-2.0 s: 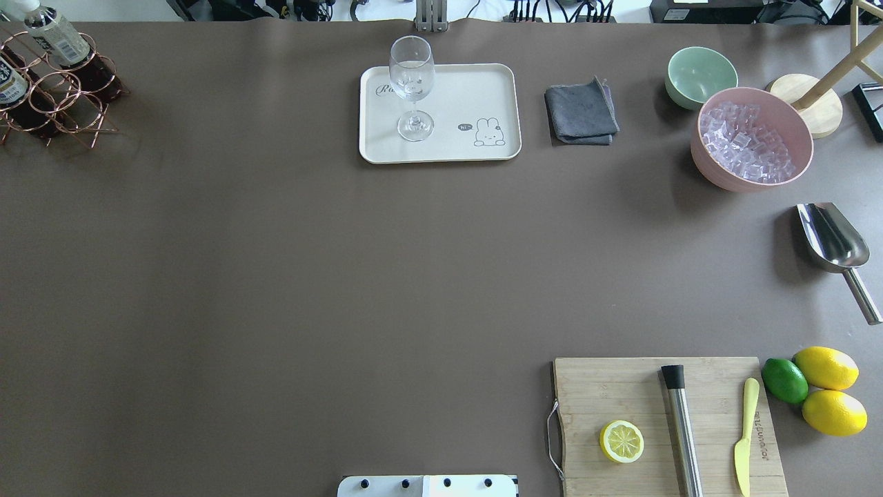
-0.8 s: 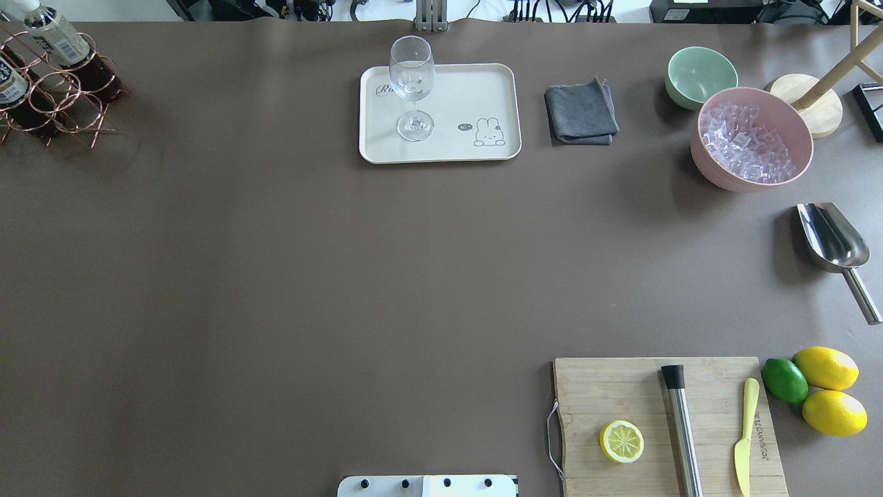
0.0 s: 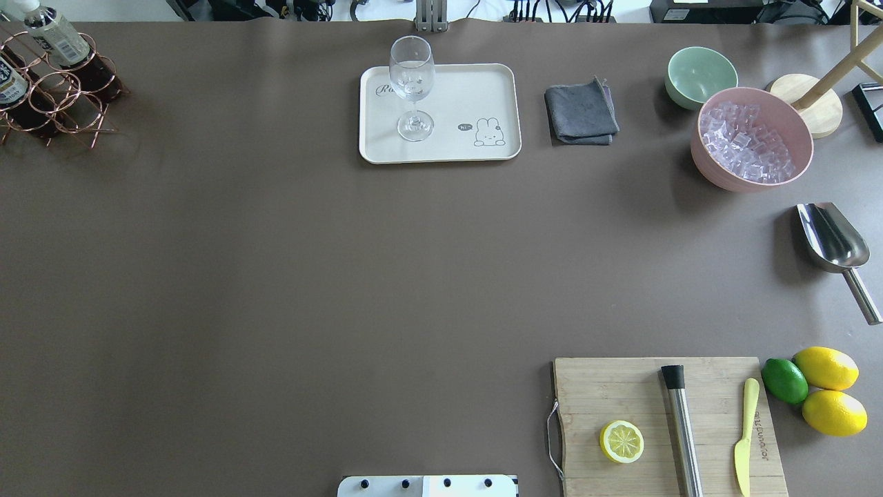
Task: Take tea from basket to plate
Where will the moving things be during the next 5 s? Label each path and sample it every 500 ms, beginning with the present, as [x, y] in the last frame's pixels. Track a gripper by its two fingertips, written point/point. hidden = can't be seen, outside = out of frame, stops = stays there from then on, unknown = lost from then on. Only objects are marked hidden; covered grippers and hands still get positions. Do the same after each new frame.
copper wire basket: [39, 86] [39, 86] [39, 86] [39, 86] [39, 86] [39, 86] [39, 86] [39, 86] [39, 86] [39, 84] [25, 68]
tea bottle: [69, 51] [69, 51] [69, 51] [69, 51] [69, 51] [69, 51] [69, 51] [69, 51] [69, 51] [69, 50] [59, 34]

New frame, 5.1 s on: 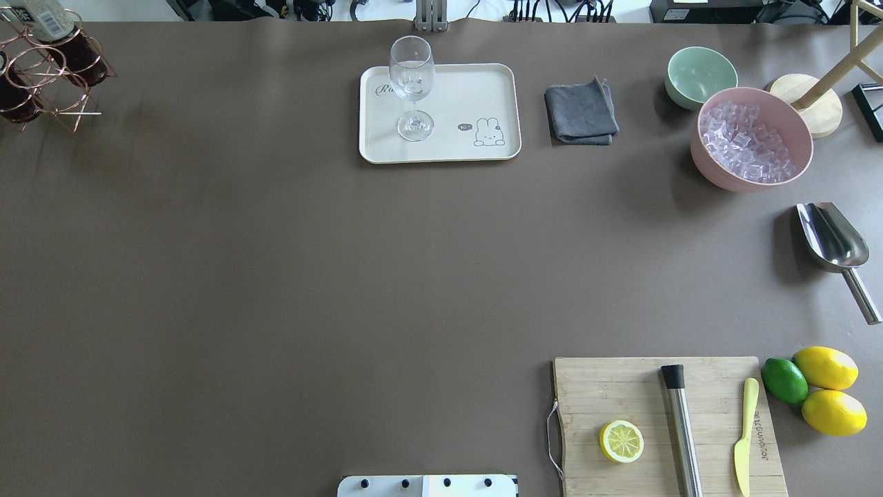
copper wire basket: [23, 66] [77, 103] [167, 146] [274, 181] [366, 212] [390, 227] [413, 242] [433, 255] [434, 260] [438, 264] [442, 264]
tea bottle: [58, 32] [131, 64] [227, 104] [327, 132] [414, 159] [439, 178] [464, 196] [484, 213] [482, 220] [484, 221] [494, 225]
tea bottle: [1, 80] [55, 106] [152, 150] [266, 191] [365, 228] [390, 243] [416, 258] [437, 272] [437, 278] stops
tea bottle: hidden [52, 72] [114, 100] [212, 145] [297, 185] [324, 198] [350, 211] [372, 224] [372, 233] [375, 237] [383, 231]
robot's left gripper: outside outside [110, 42]/[111, 24] [228, 103]/[227, 85] [327, 134]/[323, 116] [407, 162]/[403, 143] [430, 189]/[426, 171] [436, 183]/[433, 165] [435, 196]/[432, 178] [436, 203]/[434, 186] [423, 208]/[420, 191]
robot's right gripper: outside outside [865, 98]/outside [852, 102]/[871, 54] [849, 116]/[861, 48] [819, 138]/[826, 63] [776, 136]/[789, 62] [719, 138]/[731, 70] [649, 152]/[661, 98] [601, 174]/[612, 122] [557, 190]/[568, 136]

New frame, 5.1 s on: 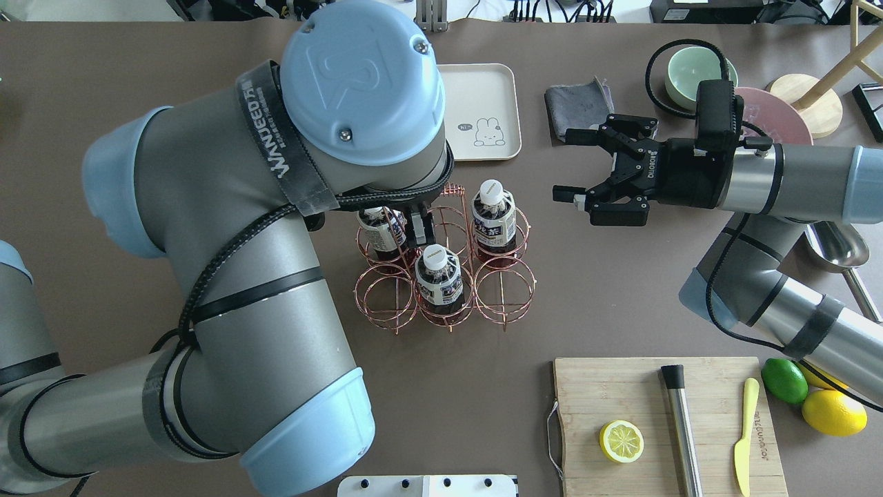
copper wire basket: [443, 264] [443, 264] [445, 266] [447, 266] [449, 266] [451, 266] [453, 266] [454, 266] [453, 265] [427, 246] [361, 206]
tea bottle: [495, 225] [495, 226] [498, 227] [500, 228] [501, 229] [504, 226] [509, 209] [524, 155] [551, 83] [544, 57] [519, 56]
tea bottle: [440, 284] [441, 285] [442, 287] [445, 289] [448, 289] [449, 289] [452, 289] [454, 289] [453, 288] [426, 268] [358, 225]
tea bottle: [384, 231] [384, 231] [386, 233] [388, 235] [390, 235] [391, 235] [392, 236] [395, 237] [392, 236] [363, 219] [297, 180]
robot's left gripper: [421, 209]/[419, 191] [420, 211]/[417, 194] [428, 216]/[425, 198] [436, 218]/[433, 200] [443, 219]/[440, 201] [445, 219]/[443, 202] [448, 219]/[445, 201] [449, 222]/[446, 204] [445, 221]/[442, 203] [413, 191]/[410, 173] [314, 134]/[311, 115]
robot's right gripper: [554, 191]/[565, 138] [529, 208]/[543, 155] [505, 211]/[518, 155] [490, 211]/[503, 159] [483, 215]/[494, 173] [489, 205]/[494, 186] [496, 182]/[501, 163] [518, 109]/[524, 89] [555, 16]/outside outside outside

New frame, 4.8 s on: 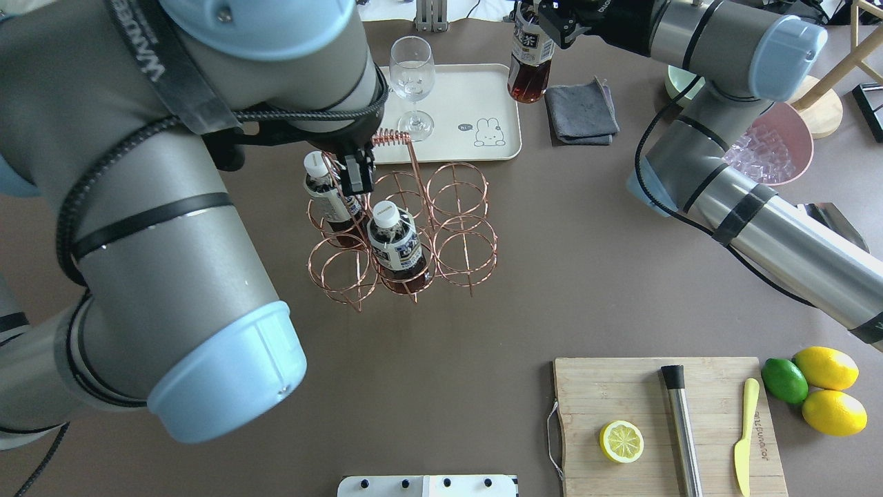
copper wire basket: [400, 226] [310, 181] [232, 148] [171, 121] [129, 88] [88, 56] [70, 60] [61, 65] [57, 71] [62, 78] [63, 80]
tea bottle: [533, 48] [505, 64] [497, 72] [489, 80] [486, 86] [482, 91] stops
tea bottle: [399, 248] [306, 198] [224, 163] [154, 126] [107, 88] [59, 50] [39, 54] [29, 62] [24, 71] [31, 83] [33, 87]
tea bottle: [335, 202] [250, 151] [180, 107] [125, 72] [77, 43] [29, 14] [12, 18] [6, 24] [4, 31] [6, 42] [7, 46]
robot's left gripper: [366, 161]/[363, 142] [247, 103]/[244, 85] [160, 65]/[161, 47] [84, 11]/outside outside outside outside outside outside outside outside
robot's right gripper: outside [491, 15]/[506, 3] [485, 24]/[500, 13] [475, 38]/[490, 27] [474, 48]/[489, 38] [471, 48]/[493, 33] [471, 38]/[514, 5] [505, 29]/outside [563, 26]/outside [635, 33]/[676, 18] [706, 88]/[751, 95]

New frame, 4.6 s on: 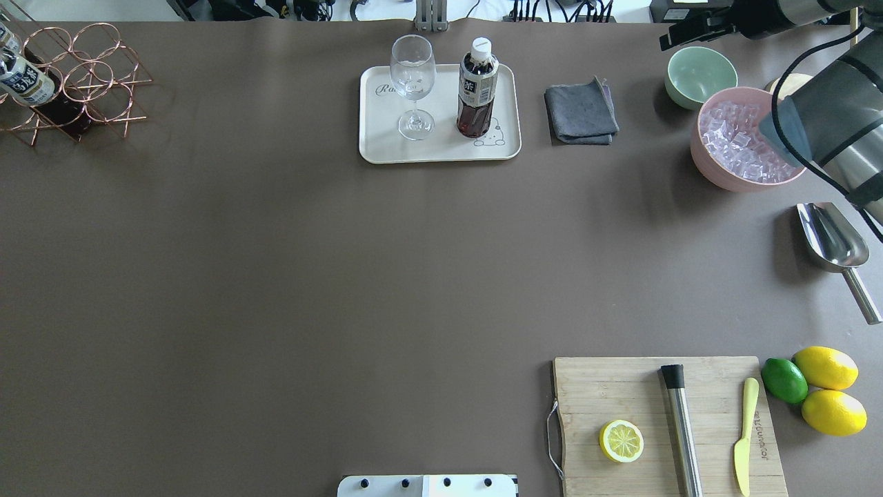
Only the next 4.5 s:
robot's right gripper: [660, 44]/[702, 35] [724, 108]/[771, 120] [816, 174]/[866, 193] outside outside outside outside stops

